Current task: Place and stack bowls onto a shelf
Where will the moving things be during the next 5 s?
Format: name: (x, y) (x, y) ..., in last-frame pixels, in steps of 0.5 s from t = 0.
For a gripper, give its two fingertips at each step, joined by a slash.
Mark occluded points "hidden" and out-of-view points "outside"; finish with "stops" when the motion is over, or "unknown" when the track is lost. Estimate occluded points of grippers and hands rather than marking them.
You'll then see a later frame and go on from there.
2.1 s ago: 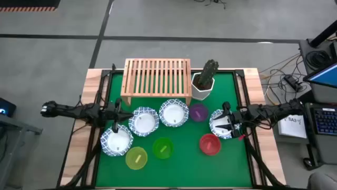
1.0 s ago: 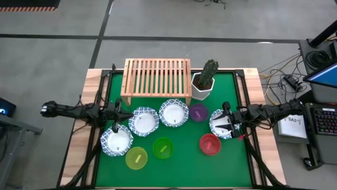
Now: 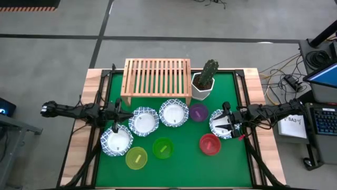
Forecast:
robot's left gripper: (134, 115)/(134, 115) (134, 115)/(134, 115) (134, 115)/(134, 115) (134, 115)/(134, 115) (133, 114)/(133, 114) (122, 102)/(122, 102) (118, 103)/(118, 103) (113, 98)/(113, 98) (112, 89)/(112, 89) stops
robot's right gripper: (214, 127)/(212, 122) (214, 127)/(212, 122) (214, 127)/(212, 122) (214, 127)/(212, 122) (214, 123)/(212, 118) (212, 116)/(211, 111) (211, 114)/(212, 112) (214, 120)/(218, 119) (210, 126)/(215, 124) (208, 129)/(213, 126) (206, 131)/(210, 128)

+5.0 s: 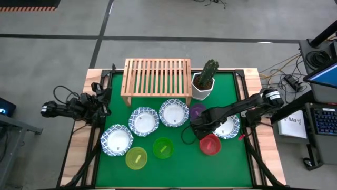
blue patterned paper bowl: (224, 124) (225, 123) (226, 123) (226, 122) (226, 123) (216, 123) (183, 111) (166, 96) (167, 82) (168, 72) (169, 74)
robot's right gripper: (206, 131)/(210, 128) (209, 129)/(213, 126) (209, 129)/(213, 126) (209, 126)/(213, 124) (212, 127)/(212, 127) (211, 125)/(211, 125) (182, 117)/(182, 117) (165, 91)/(165, 91) (171, 82)/(171, 82) (171, 84)/(172, 83) (171, 86)/(172, 82)

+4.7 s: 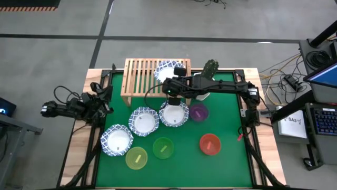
robot's left gripper: (112, 86)/(112, 86) (112, 86)/(112, 86) (113, 87)/(113, 87) (108, 98)/(108, 98) (117, 91)/(117, 91) (153, 107)/(153, 107) (159, 125)/(159, 125) (159, 131)/(160, 135) (160, 136)/(160, 142) (162, 138)/(162, 142) (163, 141)/(163, 141)
robot's right gripper: (171, 85)/(172, 82) (171, 87)/(172, 83) (176, 95)/(176, 92) (187, 116)/(187, 115) (199, 115)/(199, 114) (204, 115)/(204, 114) (207, 121)/(207, 119) stops

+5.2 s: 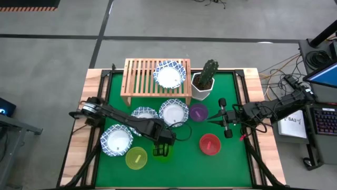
green plastic bowl: (163, 150) (161, 134) (144, 89) (136, 70) stops
robot's left gripper: (163, 139)/(163, 139) (160, 121)/(160, 121) (139, 78)/(139, 78) (128, 65)/(128, 65) (130, 67)/(130, 67) (129, 66)/(132, 68) (140, 68)/(142, 71) (151, 106)/(151, 110) (157, 124)/(157, 129) (158, 125)/(158, 130) (155, 119)/(155, 124)
robot's right gripper: (207, 121)/(207, 120) (207, 121)/(207, 120) (207, 121)/(207, 120) (207, 120)/(207, 119) (207, 120)/(207, 118) (207, 119)/(206, 118) (204, 117)/(204, 116) (202, 121)/(202, 120) (201, 124)/(202, 121) (198, 123)/(199, 118) (199, 122)/(199, 122)

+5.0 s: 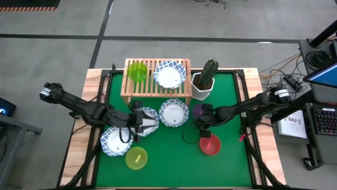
purple plastic bowl: (201, 112) (198, 111) (176, 97) (155, 76) (148, 70) (143, 68) (138, 65) (138, 70) stops
robot's left gripper: (155, 119)/(155, 124) (142, 100)/(144, 105) (128, 87)/(131, 91) (124, 86)/(127, 90) (119, 84)/(122, 87) (119, 84)/(122, 87) (119, 84)/(122, 87) (119, 84)/(122, 87) (121, 86)/(124, 90) (134, 99)/(136, 103) (148, 118)/(149, 123)
robot's right gripper: (199, 122)/(199, 122) (196, 122)/(196, 122) (173, 109)/(173, 109) (154, 87)/(154, 87) (145, 77)/(145, 77) (139, 74)/(139, 74) (138, 74)/(138, 74) (138, 75)/(139, 73) (144, 82)/(144, 79) (161, 108)/(161, 108) (182, 125)/(182, 124)

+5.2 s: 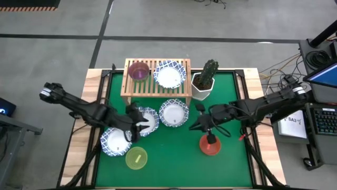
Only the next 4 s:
blue patterned paper bowl: (144, 121) (144, 121) (144, 121) (144, 122) (148, 124) (159, 119) (168, 94) (169, 73) (169, 70)
robot's left gripper: (149, 122)/(149, 126) (150, 129)/(151, 136) (149, 131)/(151, 138) (148, 133)/(149, 137) (146, 135)/(146, 135) (153, 130)/(153, 130) (162, 108)/(162, 108) (165, 81)/(165, 81) (166, 80)/(166, 80)
robot's right gripper: (189, 129)/(189, 129) (200, 131)/(200, 131) stops

